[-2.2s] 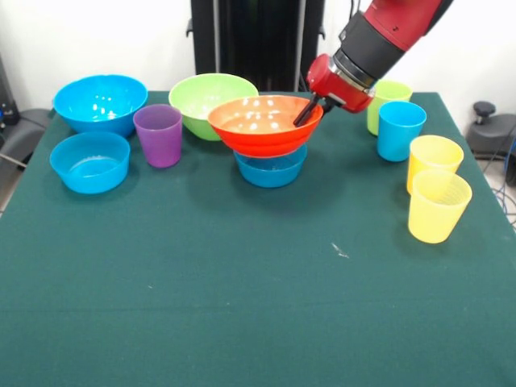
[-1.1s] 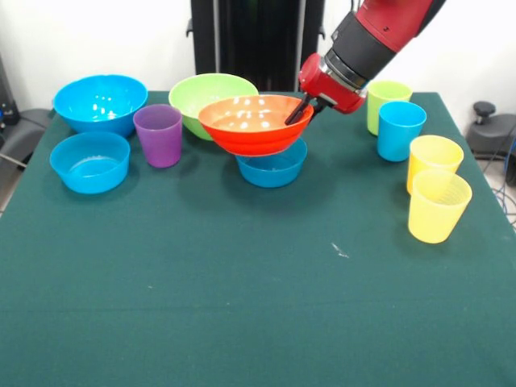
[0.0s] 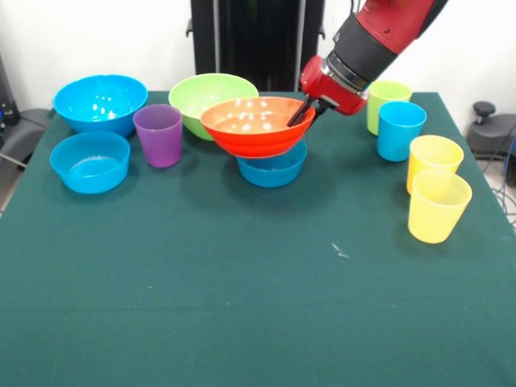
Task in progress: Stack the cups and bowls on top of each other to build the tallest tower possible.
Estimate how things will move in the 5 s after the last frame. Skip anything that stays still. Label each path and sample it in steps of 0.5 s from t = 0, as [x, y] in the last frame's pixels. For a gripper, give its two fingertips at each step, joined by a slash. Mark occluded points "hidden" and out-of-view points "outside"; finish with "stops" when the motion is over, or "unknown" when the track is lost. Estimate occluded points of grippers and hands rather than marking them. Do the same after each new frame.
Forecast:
orange bowl: [258, 127] [259, 127] [260, 127] [262, 129] [266, 130] stops
gripper: [295, 132]/[295, 132] [296, 133]/[296, 133] [297, 133]/[297, 133] [299, 134]/[299, 134] [302, 136]/[302, 136] stops

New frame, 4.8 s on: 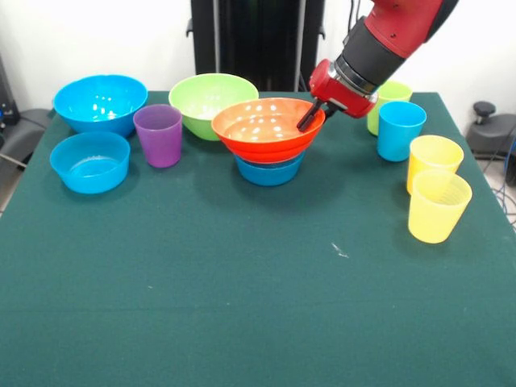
gripper: [304, 134]/[304, 134] [304, 133]/[304, 133] [301, 133]/[301, 133] [300, 131]/[300, 131] [299, 130]/[299, 130] [299, 128]/[298, 127] [307, 131]/[288, 120] [307, 131]/[289, 120] [310, 130]/[291, 119] [319, 122]/[300, 110] [329, 106]/[310, 93]

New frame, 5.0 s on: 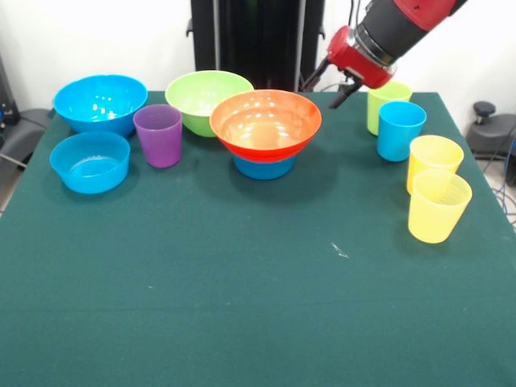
gripper: [327, 109]/[308, 97] [337, 93]/[317, 79] [354, 71]/[333, 57] [347, 50]/[324, 35] [317, 27]/[292, 13] [321, 25]/[294, 14] [326, 37]/[298, 29] [316, 48]/[288, 41] [300, 56]/[272, 49] [284, 62]/[256, 56] [270, 66]/[242, 61]

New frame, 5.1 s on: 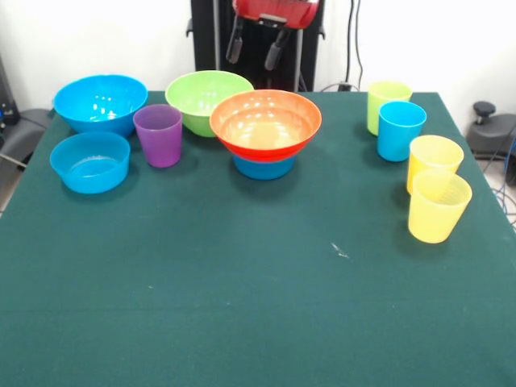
gripper: [264, 69]/[236, 64] [249, 74]/[220, 71] [234, 77]/[208, 81] [242, 82]/[218, 88] [249, 86]/[225, 93] [230, 84]/[205, 92] [219, 88]/[194, 97] [232, 95]/[209, 106] [231, 91]/[209, 102] [207, 85]/[184, 97] [178, 96]/[156, 109]

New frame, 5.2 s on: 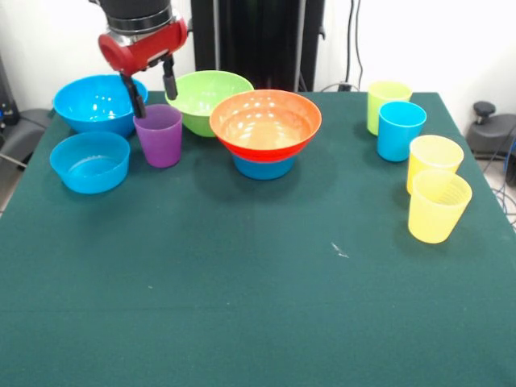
gripper: [173, 99]/[151, 112] [167, 106]/[146, 120] [167, 106]/[145, 120] [170, 111]/[149, 126] [179, 120]/[159, 135] [177, 121]/[158, 136] [172, 119]/[153, 134] [164, 117]/[143, 132] [151, 117]/[130, 131] stops

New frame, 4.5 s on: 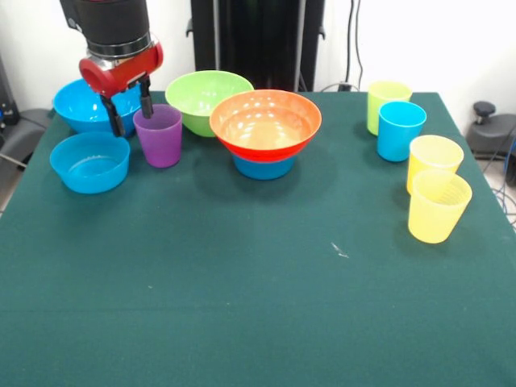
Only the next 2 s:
gripper: [148, 118]/[127, 132] [147, 118]/[126, 132] [147, 119]/[127, 133] [157, 133]/[138, 147] [161, 141]/[143, 156]

